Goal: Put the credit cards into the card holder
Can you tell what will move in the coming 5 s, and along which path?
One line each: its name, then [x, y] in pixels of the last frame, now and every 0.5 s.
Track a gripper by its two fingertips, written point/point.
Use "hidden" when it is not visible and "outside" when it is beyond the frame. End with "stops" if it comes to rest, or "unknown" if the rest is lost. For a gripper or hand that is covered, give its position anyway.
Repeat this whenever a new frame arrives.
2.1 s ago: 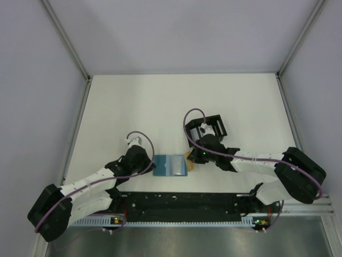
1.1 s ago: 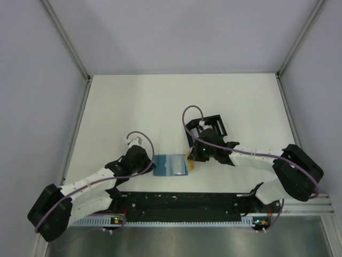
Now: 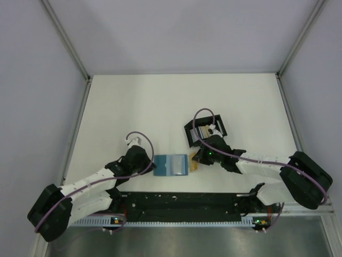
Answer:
gold credit card: [193, 162] [194, 158] [192, 160] [192, 158] [189, 161] [184, 161] [176, 159] [165, 154] [164, 155] [166, 157] [168, 161]
robot's right gripper: [193, 158]/[193, 158] [193, 155]/[193, 155] [190, 158]/[190, 158] [191, 155]/[191, 155] [187, 158]/[187, 158] [174, 155]/[174, 155] [176, 154]/[176, 154] [163, 150]/[163, 150] [163, 151]/[163, 151] [162, 151]/[162, 151] [167, 152]/[167, 152]

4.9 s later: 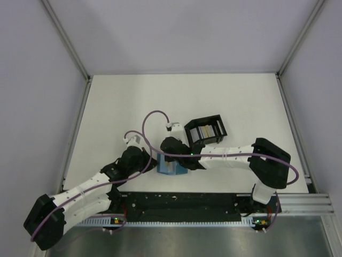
gold credit card: [168, 161] hidden [178, 163] [175, 163] [177, 163] [176, 163] [173, 163] [172, 163] [172, 164] [169, 164] [166, 165]
robot's right gripper: [165, 152]/[165, 152] [176, 151]/[176, 151] [178, 158]/[178, 158] [173, 159]/[173, 159] [175, 159]/[175, 159] [174, 159]/[174, 159] [171, 159]/[171, 159] [170, 159]/[173, 160] [173, 161]/[176, 162] [169, 163]/[172, 163] [164, 162]/[167, 163]

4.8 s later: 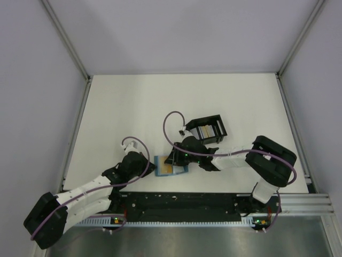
blue card holder: [171, 165] [171, 165] [171, 165] [170, 165] [171, 164] [171, 162] [169, 156] [167, 152] stops
gold credit card: [166, 165] [166, 165] [165, 165] [165, 165] [165, 164] [165, 162] [163, 156] [161, 153] stops
robot's left gripper: [156, 166]/[156, 166] [156, 167]/[156, 167] [156, 167]/[156, 167] [155, 166]/[155, 166] [156, 163]/[156, 163] [155, 162]/[155, 162] [152, 158]/[152, 158] [151, 153]/[151, 153] stops
robot's right gripper: [165, 162]/[168, 162] [168, 160]/[171, 160] [167, 164]/[170, 164] [165, 164]/[168, 164] [175, 153]/[182, 152] [202, 126]/[211, 126] [198, 127]/[208, 127] [200, 131]/[211, 130] [196, 133]/[207, 133] [191, 131]/[199, 131] [186, 135]/[195, 134]

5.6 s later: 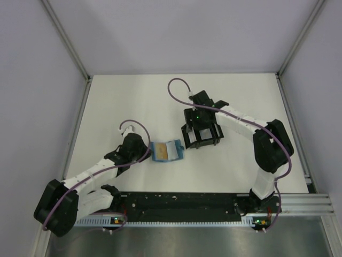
robot's right gripper: [188, 131]/[199, 129] [207, 116]/[225, 113] [210, 126]/[227, 121] [215, 127]/[229, 122] [217, 126]/[228, 122] [217, 126]/[227, 122] [213, 129]/[226, 123] [219, 130]/[227, 126] [219, 127]/[229, 122] [221, 128]/[226, 126] [220, 127]/[226, 124]

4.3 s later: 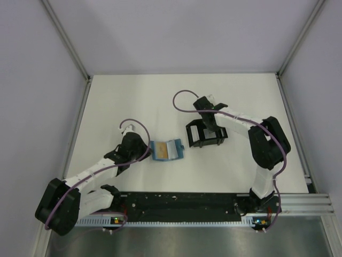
robot's right gripper: [218, 129]/[227, 124] [220, 127]/[225, 125] [219, 128]/[227, 124] [205, 118]/[217, 116] [190, 131]/[201, 131] [187, 134]/[199, 134] [187, 133]/[196, 134] [190, 133]/[194, 134] [192, 133]/[193, 133] [190, 131]/[191, 131] [188, 131]/[193, 132]

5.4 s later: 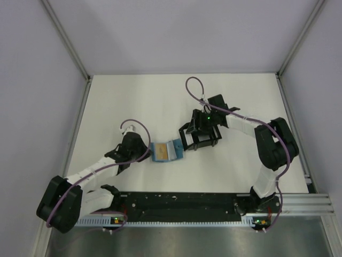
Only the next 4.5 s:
black rack of cards: [200, 134] [199, 133] [198, 133] [196, 134] [194, 134] [194, 134] [193, 135] [191, 136] [188, 137] [186, 138]
robot's right gripper: [187, 133]/[194, 135] [187, 135]/[192, 136] [187, 134]/[191, 135] [188, 134]/[189, 135] [192, 133]/[196, 134] [182, 134]/[188, 135] [179, 138]/[185, 139] [179, 138]/[183, 139] stops

